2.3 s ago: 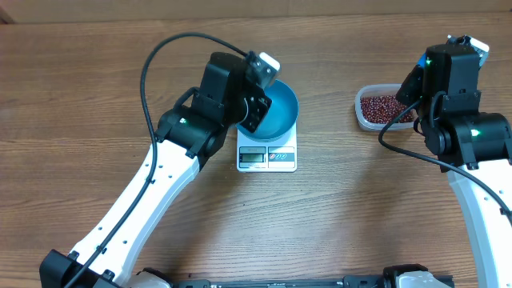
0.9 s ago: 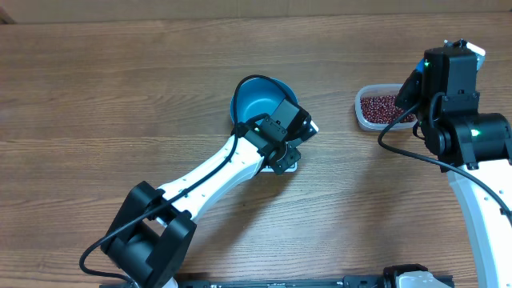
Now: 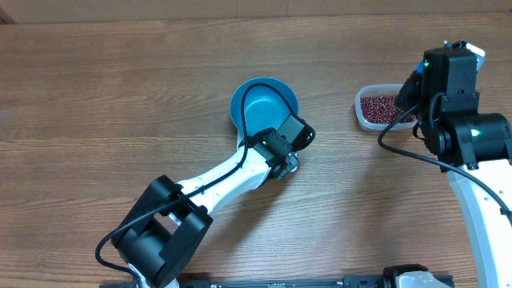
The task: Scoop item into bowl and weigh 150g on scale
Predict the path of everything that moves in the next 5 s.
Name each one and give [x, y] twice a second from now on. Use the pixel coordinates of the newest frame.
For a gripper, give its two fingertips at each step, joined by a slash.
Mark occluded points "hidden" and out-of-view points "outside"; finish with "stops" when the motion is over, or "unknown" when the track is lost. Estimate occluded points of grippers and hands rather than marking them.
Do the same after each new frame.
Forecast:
robot's left gripper: [275, 151]/[276, 151] [271, 156]/[271, 156] [272, 155]/[272, 155] [273, 154]/[273, 154] [273, 155]/[273, 155] [277, 156]/[277, 156] [238, 128]/[275, 153] [201, 128]/[243, 148] [208, 125]/[248, 147] [211, 127]/[250, 148] [217, 126]/[254, 146]

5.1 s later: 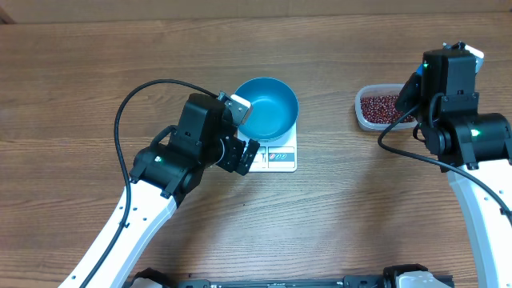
blue scoop: [432, 73] [414, 77] hidden hidden [406, 104] [403, 107] [402, 108] [399, 110] [397, 110] [392, 109] [388, 106]
robot's right gripper: [424, 90]/[424, 90] [407, 90]/[408, 90] [408, 83]/[408, 83] [406, 93]/[406, 93] [406, 94]/[406, 94] [401, 96]/[402, 96] [400, 97]/[400, 97] [392, 104]/[392, 104] [383, 106]/[383, 106] [386, 106]/[386, 106] [387, 106]/[387, 106]

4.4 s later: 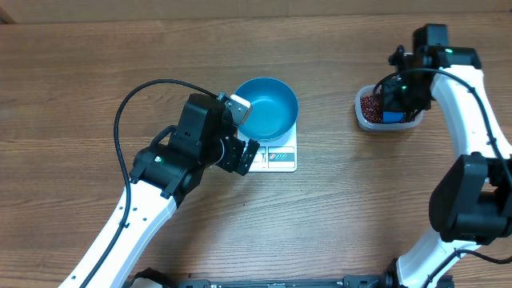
blue scoop: [394, 110] [387, 106] [393, 104] [406, 96] [406, 91] [387, 84] [355, 76] [302, 79] [281, 90] [272, 94] [271, 94]
robot's right gripper: [385, 106]/[385, 106] [385, 106]/[385, 106] [404, 103]/[404, 103] [425, 99]/[425, 99] [426, 97]/[426, 97] [421, 92]/[421, 92] [378, 80]/[378, 80] [320, 81]/[320, 81] [295, 91]/[295, 91] [285, 92]/[285, 92] [282, 95]/[282, 95]

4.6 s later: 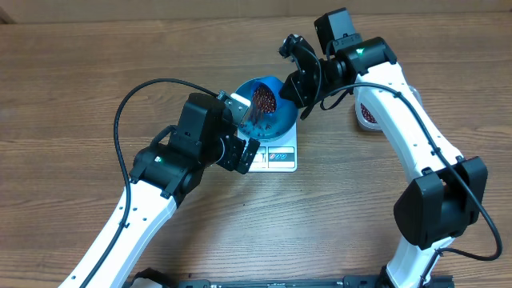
blue scoop: [270, 95] [271, 94] [272, 93] [271, 92] [269, 93] [268, 93] [263, 87] [346, 37] [410, 54] [408, 91] [404, 104]
robot's right gripper: [284, 93]/[284, 93] [282, 96]/[282, 96] [286, 94]/[286, 94] [287, 93]/[287, 93] [285, 96]/[285, 96] [285, 97]/[285, 97] [280, 92]/[280, 92] [354, 51]/[354, 51] [412, 67]/[412, 67] [407, 90]/[407, 90] [401, 108]/[401, 108]

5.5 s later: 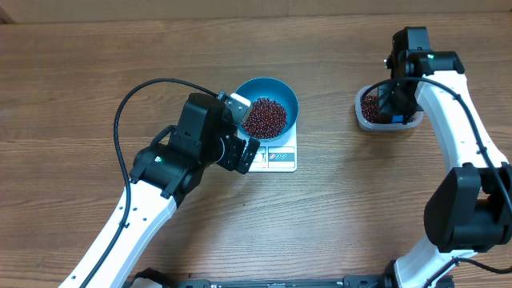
blue scoop: [398, 111] [390, 111] [383, 108] [389, 104] [395, 99] [392, 89] [351, 82] [308, 85] [280, 90] [280, 89] [276, 91]
robot's right gripper: [395, 109]/[395, 109] [384, 115]/[384, 115] [377, 112]/[377, 112] [402, 110]/[402, 110] [415, 105]/[415, 105] [412, 98]/[412, 98] [369, 87]/[369, 87] [319, 88]/[319, 88] [295, 94]/[295, 94] [294, 94]/[294, 94] [286, 98]/[286, 98]

